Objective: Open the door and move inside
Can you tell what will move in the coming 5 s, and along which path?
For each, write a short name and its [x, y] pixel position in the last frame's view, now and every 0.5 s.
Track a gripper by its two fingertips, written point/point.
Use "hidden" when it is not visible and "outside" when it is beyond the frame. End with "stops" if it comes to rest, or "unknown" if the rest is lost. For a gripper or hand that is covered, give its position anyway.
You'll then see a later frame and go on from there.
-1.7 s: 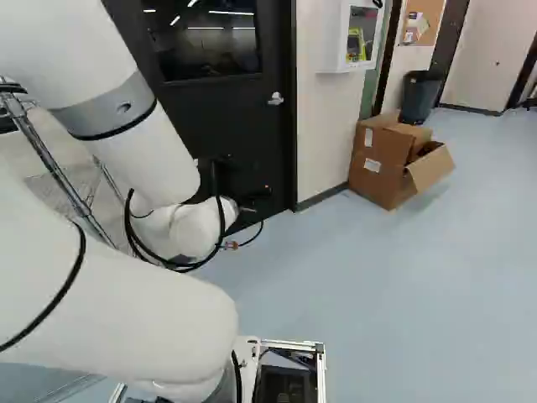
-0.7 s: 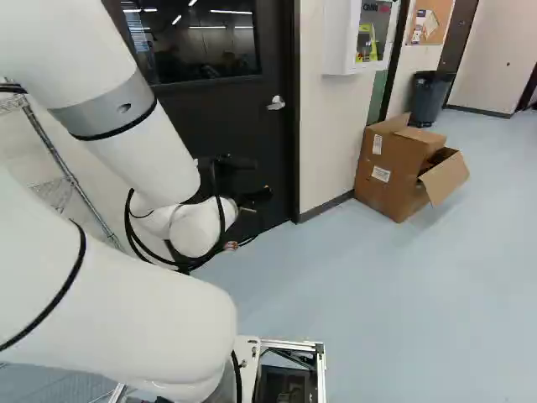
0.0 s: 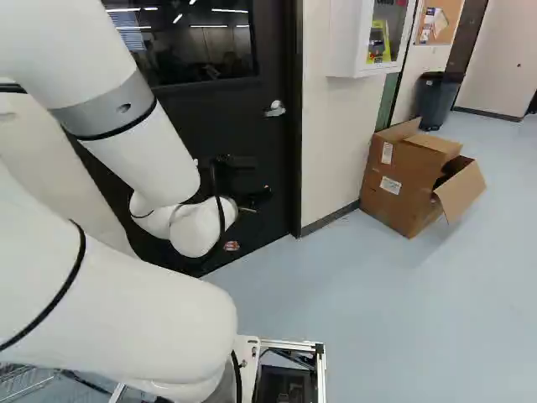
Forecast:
black door with window: [191, 125] [181, 130] [175, 134] [170, 137] stops
black robot gripper: [240, 186]/[268, 188] [240, 186]/[268, 188] [240, 185]/[268, 187] [240, 184]/[268, 185] [242, 173]/[270, 175] [245, 160]/[272, 161] [247, 146]/[273, 148] [250, 134]/[275, 135] [250, 123]/[274, 124] [248, 114]/[272, 114] [244, 108]/[268, 110]

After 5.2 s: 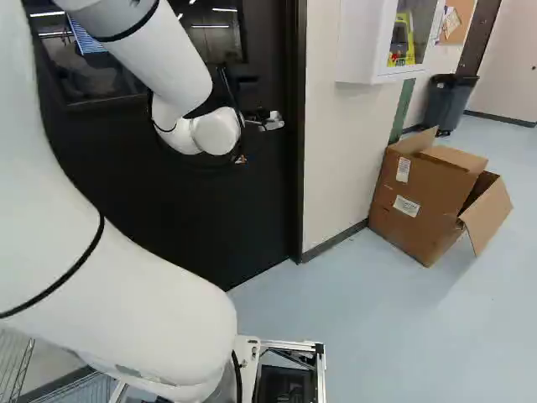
black robot gripper: [243, 107]/[267, 110] [243, 105]/[266, 109] [248, 106]/[270, 112] [251, 107]/[272, 113] [254, 108]/[274, 115] [254, 113]/[274, 120] [255, 118]/[274, 124] [254, 125]/[273, 132] [254, 131]/[272, 138] stops

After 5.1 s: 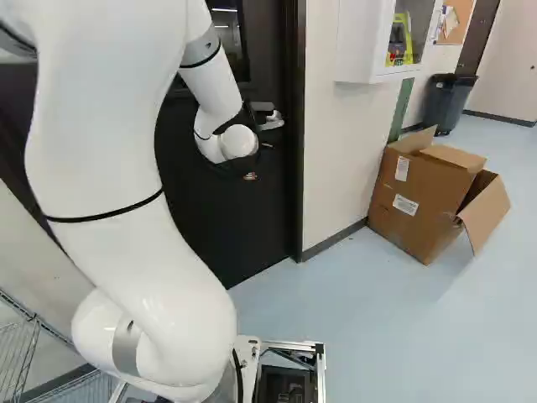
black robot gripper: [255, 133]/[274, 140] [257, 129]/[277, 134] [257, 121]/[278, 127] [258, 115]/[279, 120] [259, 113]/[278, 118] [259, 114]/[278, 119] [259, 119]/[277, 124] [259, 127]/[276, 132] [259, 133]/[276, 139] [259, 134]/[275, 139] [254, 133]/[269, 137]

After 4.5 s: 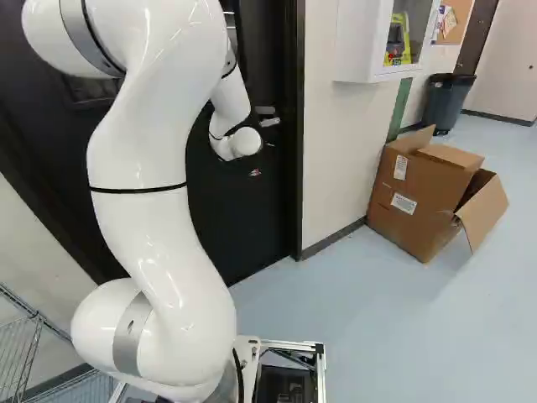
black door with window: [164, 137] [161, 135] [157, 134] [154, 133] [153, 132] [152, 132] [151, 132] [151, 131] [149, 130] [142, 128] [135, 127]
black robot gripper: [259, 134]/[275, 139] [254, 133]/[269, 137] [248, 131]/[263, 136] [242, 130]/[257, 135] [238, 131]/[253, 135] [234, 132]/[250, 136] [230, 132]/[246, 137] [224, 131]/[240, 137] [216, 131]/[232, 137] [208, 131]/[222, 137] [200, 131]/[213, 137]

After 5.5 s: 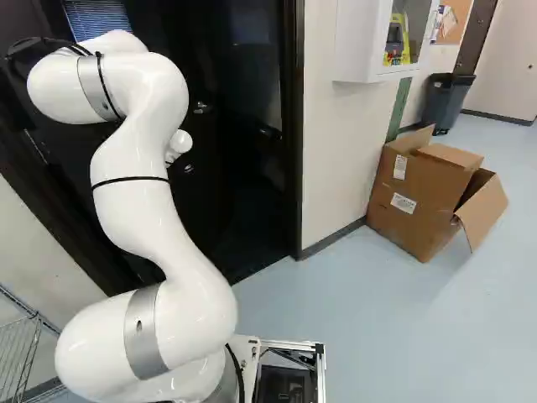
black door with window: [128, 126] [122, 125] [115, 124] [108, 124] [101, 124] [95, 126] [90, 126] [87, 127] [85, 128] stops
black robot gripper: [191, 131]/[205, 137] [180, 131]/[194, 137] [173, 132]/[186, 138] [166, 133]/[179, 139] [161, 134]/[174, 139] [163, 134]/[176, 139] [169, 133]/[183, 139] [178, 133]/[193, 139] [187, 133]/[202, 139] [196, 133]/[211, 140] [201, 136]/[217, 144]

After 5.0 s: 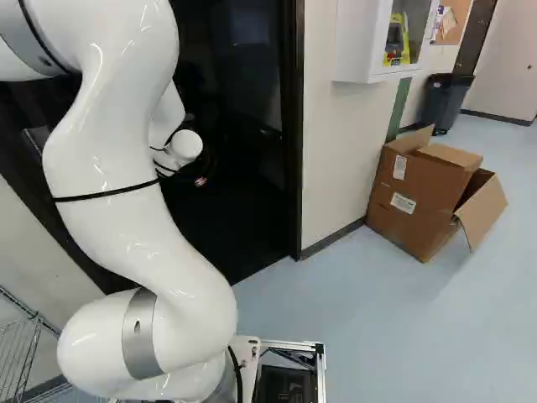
black door with window: [82, 130] [82, 130] [82, 130] [82, 130] [82, 130] [82, 130] [82, 130] [82, 130] [82, 130] [82, 130] [94, 131]
black robot gripper: [201, 136]/[217, 144] [203, 140]/[222, 149] [206, 146]/[226, 155] [209, 153]/[231, 162] [212, 156]/[235, 164] [219, 165]/[243, 170] [230, 174]/[257, 178] [238, 182]/[265, 185] [240, 186]/[268, 188] stops

